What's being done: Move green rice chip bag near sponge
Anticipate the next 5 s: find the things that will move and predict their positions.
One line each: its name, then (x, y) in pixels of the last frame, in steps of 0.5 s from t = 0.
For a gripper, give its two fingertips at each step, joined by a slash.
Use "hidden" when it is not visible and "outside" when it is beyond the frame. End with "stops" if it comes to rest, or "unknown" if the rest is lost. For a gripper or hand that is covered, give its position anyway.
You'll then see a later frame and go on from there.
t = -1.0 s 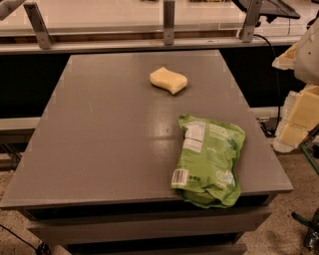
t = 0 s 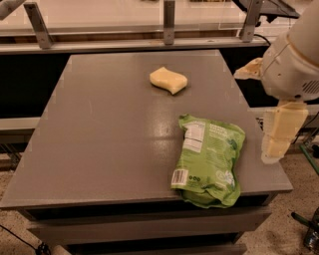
green rice chip bag: (209, 161) (209, 161) (209, 161) (207, 164) (205, 166) (200, 155) (198, 147) (205, 130) (220, 96) (217, 77) (213, 66)
robot gripper: (234, 76)/(268, 161) (200, 103)/(250, 176) (183, 128)/(233, 186) (183, 139)/(230, 190) (186, 145)/(228, 189) (195, 134)/(223, 171) (199, 128)/(218, 157) (206, 111)/(223, 139) (221, 76)/(238, 102) (219, 58)/(234, 82) (214, 49)/(227, 71)

